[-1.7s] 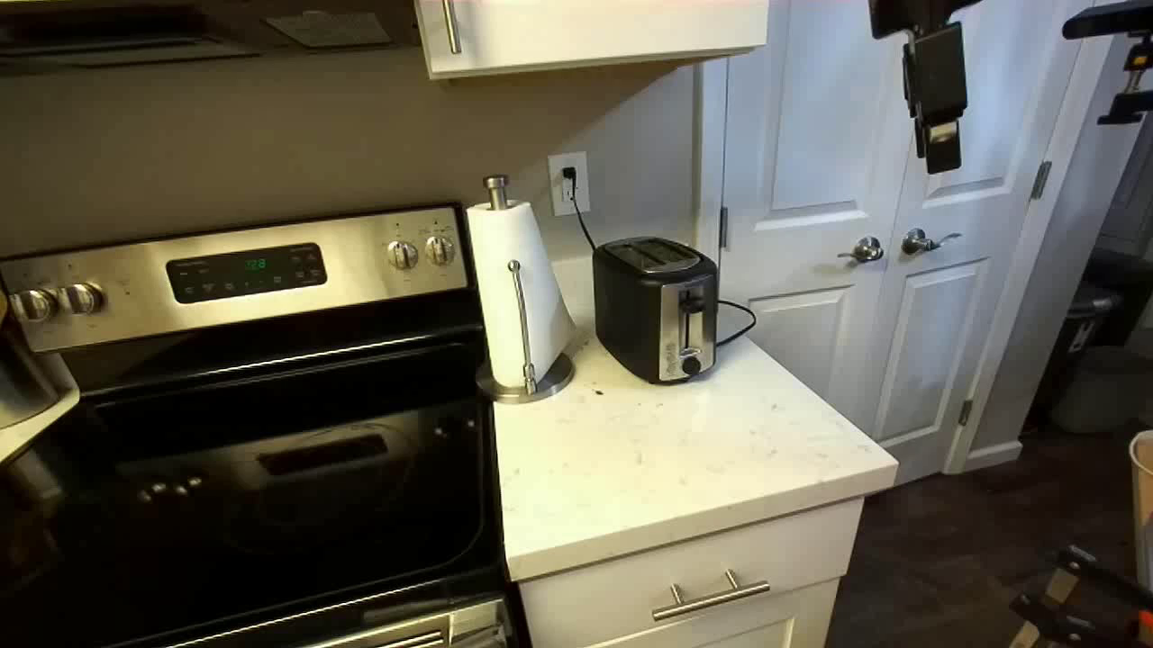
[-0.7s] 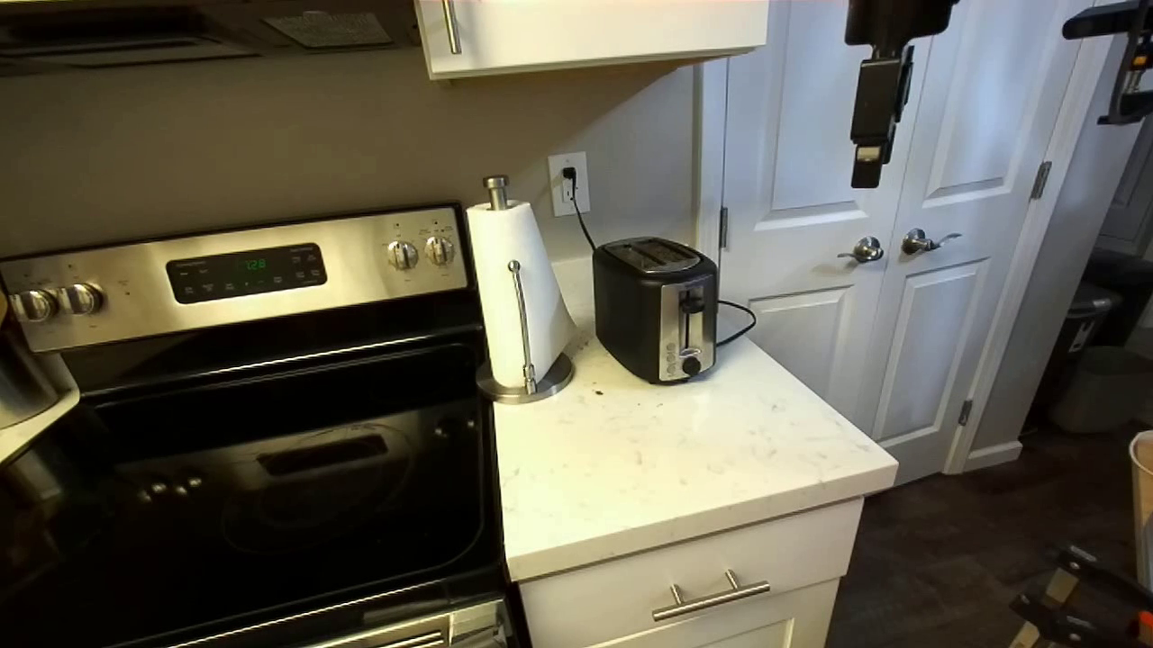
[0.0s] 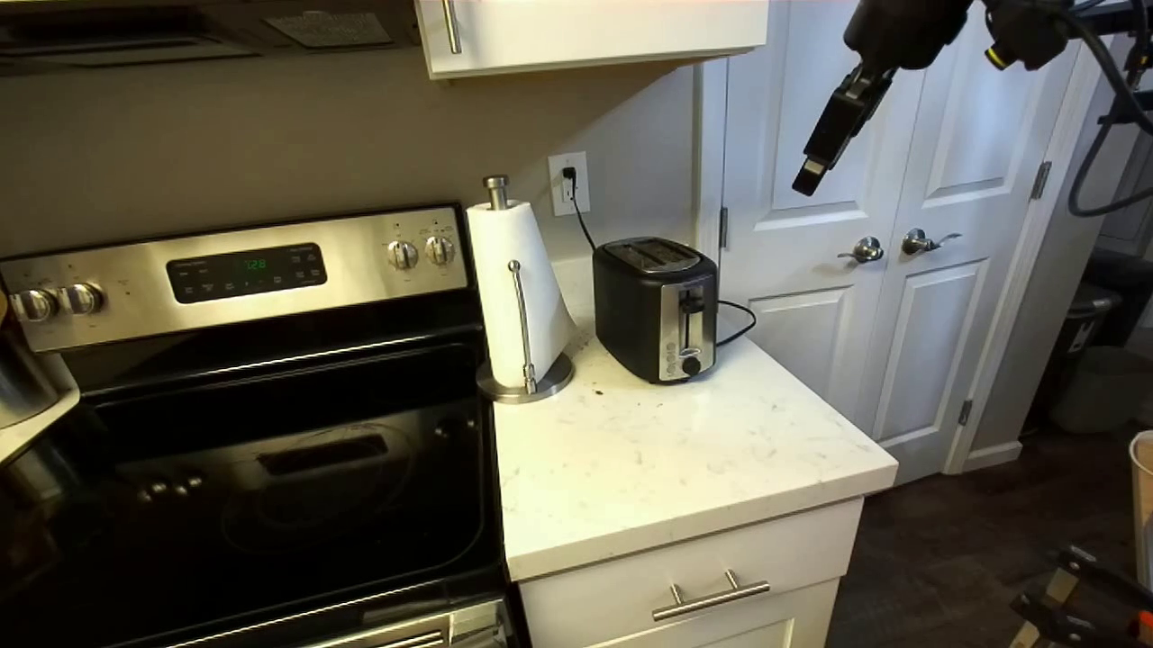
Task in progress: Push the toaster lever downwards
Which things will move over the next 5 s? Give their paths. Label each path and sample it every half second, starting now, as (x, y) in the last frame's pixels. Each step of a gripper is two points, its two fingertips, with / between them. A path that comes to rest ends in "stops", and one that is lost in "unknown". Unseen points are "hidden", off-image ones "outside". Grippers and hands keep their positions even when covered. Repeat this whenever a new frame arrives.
gripper: (823, 165)/(802, 190) (794, 172)/(786, 182) (764, 176)/(763, 176) (717, 190)/(717, 190) (693, 193)/(693, 194) stops

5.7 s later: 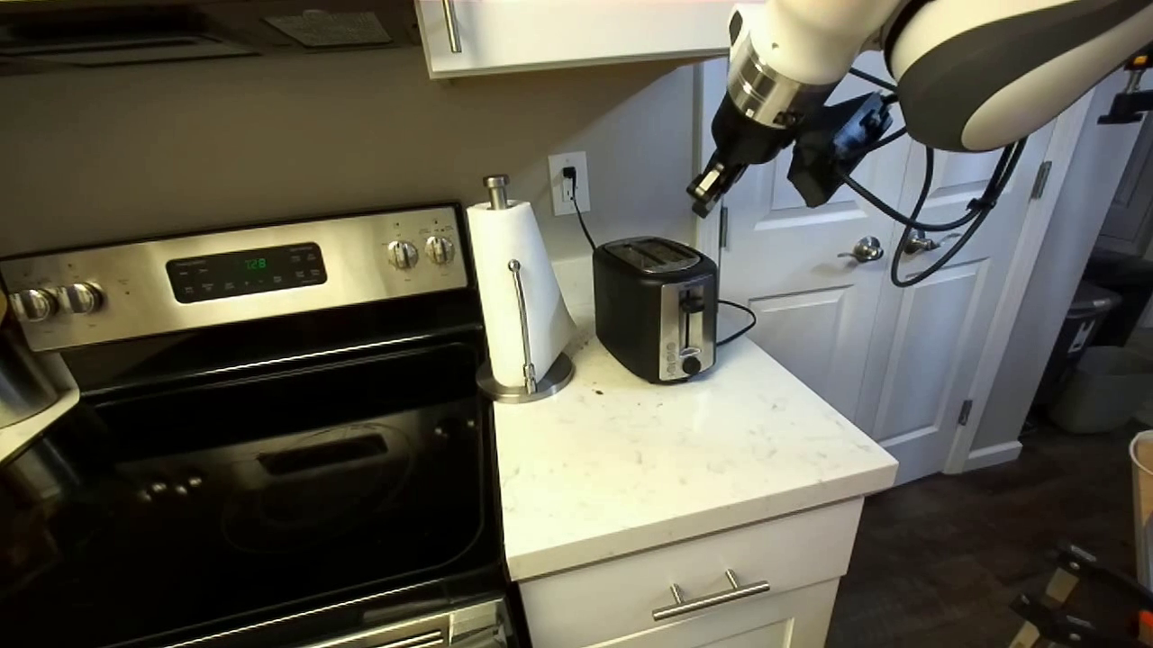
black toaster lever: (694, 304) (694, 304) (694, 304) (693, 304) (690, 304) (690, 306) (689, 317) (689, 327) (688, 336) (685, 341) (683, 345)
gripper: (701, 211)/(701, 211) (726, 247)/(725, 247) (723, 259)/(722, 260) (716, 277)/(716, 277) (702, 277)/(702, 278) (699, 288)/(699, 289) (699, 302)/(699, 302) (699, 316)/(699, 316) (698, 337)/(698, 337) stops

